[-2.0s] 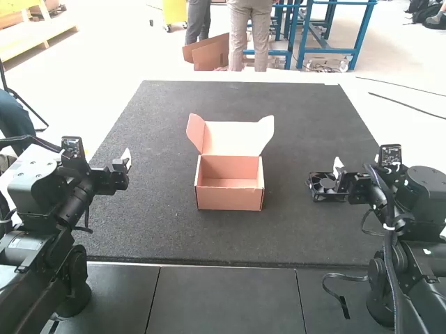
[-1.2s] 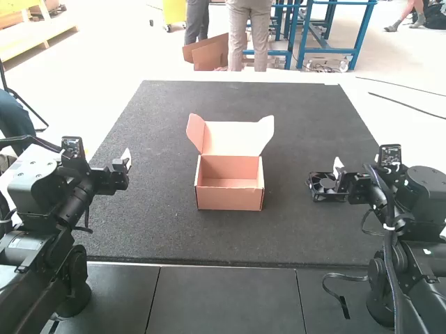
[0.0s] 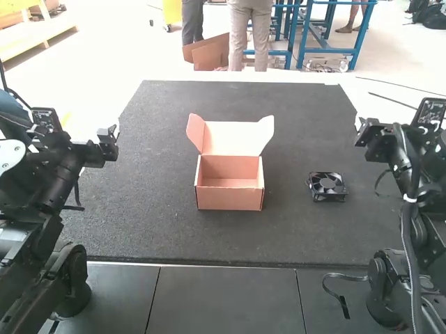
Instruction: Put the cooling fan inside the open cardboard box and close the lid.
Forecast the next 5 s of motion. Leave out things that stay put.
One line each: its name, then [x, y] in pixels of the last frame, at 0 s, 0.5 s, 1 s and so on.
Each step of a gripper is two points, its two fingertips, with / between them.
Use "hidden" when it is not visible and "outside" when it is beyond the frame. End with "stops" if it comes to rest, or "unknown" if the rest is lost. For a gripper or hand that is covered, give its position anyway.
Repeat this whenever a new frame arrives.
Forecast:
robot's left gripper: [70, 117]/[112, 117] [67, 93]/[110, 92] [83, 112]/[123, 112] [97, 123]/[135, 125] [101, 133]/[139, 136] stops
robot's right gripper: [362, 113]/[405, 115] [362, 96]/[399, 106] [353, 99]/[392, 105] [345, 133]/[381, 133] [358, 155]/[392, 155] [350, 166]/[381, 166] [345, 179]/[375, 180] [341, 176]/[369, 177] [337, 178]/[365, 180] [337, 182]/[366, 184] [338, 183]/[367, 184]

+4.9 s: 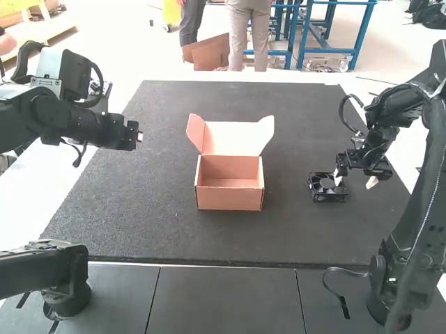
black cooling fan: [328, 186] [329, 186] [330, 185] [335, 158] [314, 135] [268, 106] [240, 125] [231, 142] [231, 154] [231, 166] [232, 175]
robot's right gripper: [338, 182]/[367, 184] [343, 186]/[365, 187] [345, 186]/[345, 186] [353, 158]/[353, 158] [332, 138]/[332, 138] [286, 112]/[286, 112] [259, 128]/[259, 128] [250, 143]/[250, 143] [248, 154]/[248, 154] [248, 164]/[248, 164] [244, 169]/[246, 169]

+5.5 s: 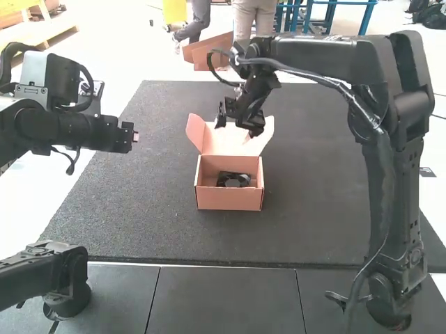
robot's left gripper: [97, 136]/[136, 137] [110, 125]/[146, 127] [126, 120]/[158, 121] [148, 124]/[178, 126] [158, 119]/[187, 121] [169, 119]/[198, 121] [169, 119]/[198, 121] [169, 119]/[198, 121] [169, 115]/[198, 117] [172, 118]/[201, 119] [174, 121]/[203, 122]
robot's right gripper: [217, 133]/[239, 139] [243, 105]/[272, 106] [256, 112]/[284, 111] [261, 108]/[289, 105] [257, 117]/[283, 115] [263, 116]/[280, 116] [268, 117]/[271, 118] [268, 118]/[268, 118] [269, 120]/[269, 120] [262, 122]/[262, 122] [262, 130]/[262, 130]

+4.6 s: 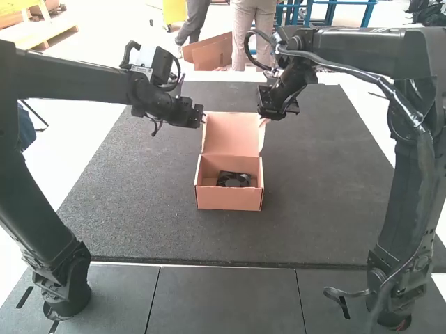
cardboard box with lid: [230, 161] [230, 161] [229, 162] [229, 164] [229, 168] [229, 172] [229, 174] [229, 175] [229, 175] [229, 184] [229, 184]
robot's left gripper: [174, 119]/[203, 120] [173, 120]/[202, 121] [171, 131]/[201, 133] [169, 137]/[199, 140] [172, 139]/[201, 142] [165, 147]/[195, 151] [146, 135]/[178, 139] [168, 110]/[200, 115] [190, 116]/[221, 124] [195, 141]/[225, 152] [198, 171]/[226, 185]
robot's right gripper: [260, 123]/[260, 123] [262, 132]/[262, 132] [261, 140]/[261, 140] [264, 145]/[264, 145] [259, 155]/[259, 155] [257, 177]/[257, 177] [245, 164]/[272, 162] [274, 111]/[306, 110] [311, 110]/[346, 110] [309, 109]/[343, 111] [312, 115]/[345, 118]

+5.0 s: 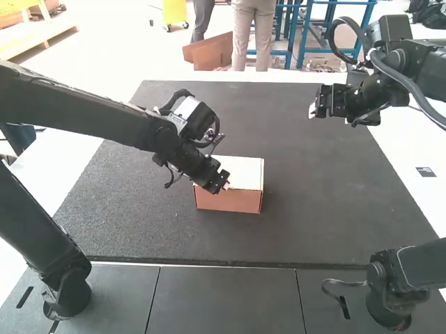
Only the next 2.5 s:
robot's left gripper: [198, 171]/[226, 185] [196, 159]/[224, 172] [164, 63]/[199, 66] [122, 87]/[158, 91] [106, 115]/[144, 121] [104, 133]/[141, 138]
robot's right gripper: [312, 115]/[345, 118] [316, 115]/[349, 120] [313, 86]/[345, 90] [320, 88]/[353, 91] [329, 122]/[365, 121] [332, 145]/[369, 141]

